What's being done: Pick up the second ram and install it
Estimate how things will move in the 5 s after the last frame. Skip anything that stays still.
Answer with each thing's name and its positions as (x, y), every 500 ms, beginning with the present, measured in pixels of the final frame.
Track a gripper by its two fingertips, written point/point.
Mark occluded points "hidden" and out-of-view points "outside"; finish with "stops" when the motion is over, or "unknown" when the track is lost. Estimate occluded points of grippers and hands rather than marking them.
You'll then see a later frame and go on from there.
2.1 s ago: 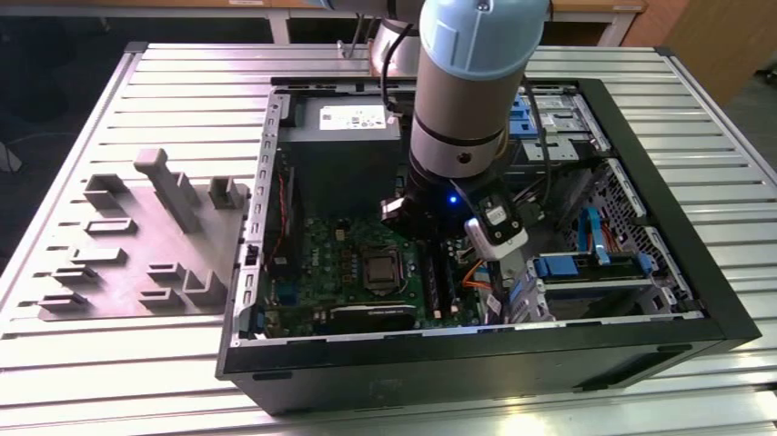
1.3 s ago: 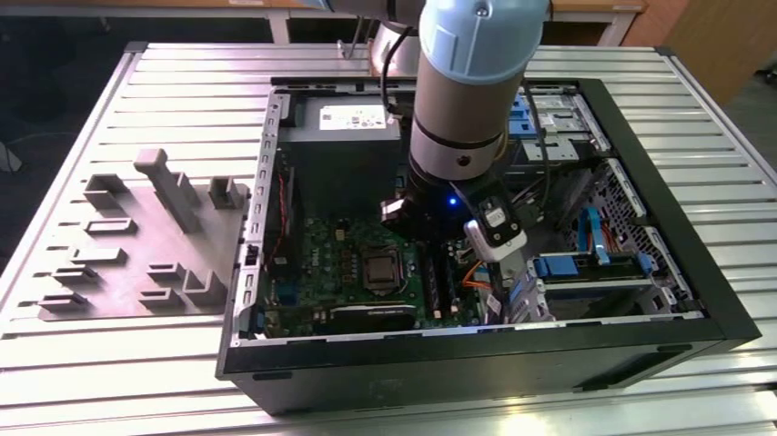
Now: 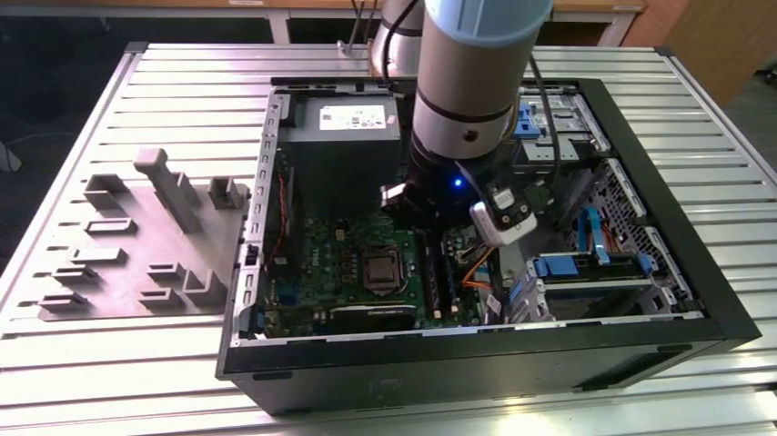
gripper: (435, 243)/(428, 243) (436, 239)/(429, 239) (436, 239)/(429, 239) (433, 239)/(432, 239) (433, 239)/(432, 239) (433, 239)/(432, 239) (432, 238)/(432, 238) (432, 234)/(432, 234) (431, 228)/(430, 228) (429, 221)/(429, 221) (429, 218)/(429, 218)

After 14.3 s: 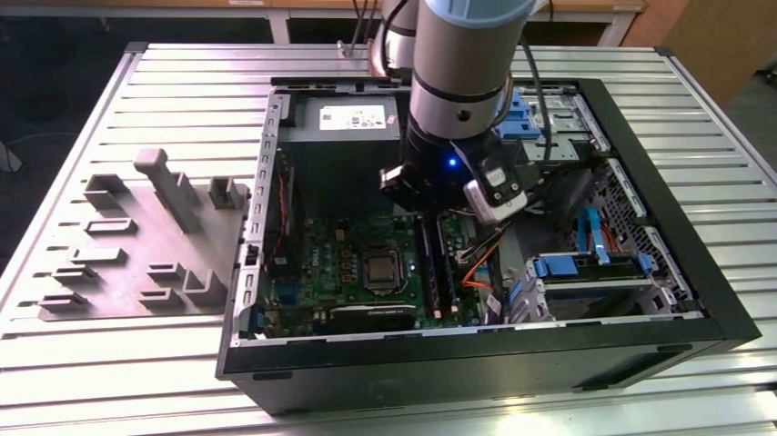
gripper: (429, 225)/(429, 225) (430, 233)/(430, 233) (431, 242)/(431, 242) (433, 249)/(432, 249) (434, 255)/(433, 255) (435, 261)/(434, 261) (435, 267)/(435, 267) (436, 270)/(436, 270) (435, 274)/(435, 274) stops

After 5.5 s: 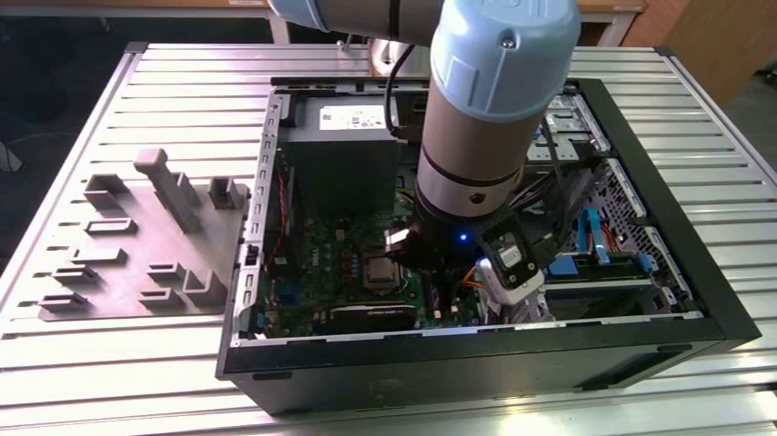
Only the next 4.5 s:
gripper: (435, 280)/(435, 280) (435, 281)/(434, 281) (434, 282)/(434, 282) (435, 281)/(434, 281) (436, 275)/(436, 275) (437, 271)/(437, 271) (437, 268)/(437, 268) (435, 258)/(435, 258) (434, 250)/(434, 250) (435, 247)/(435, 247)

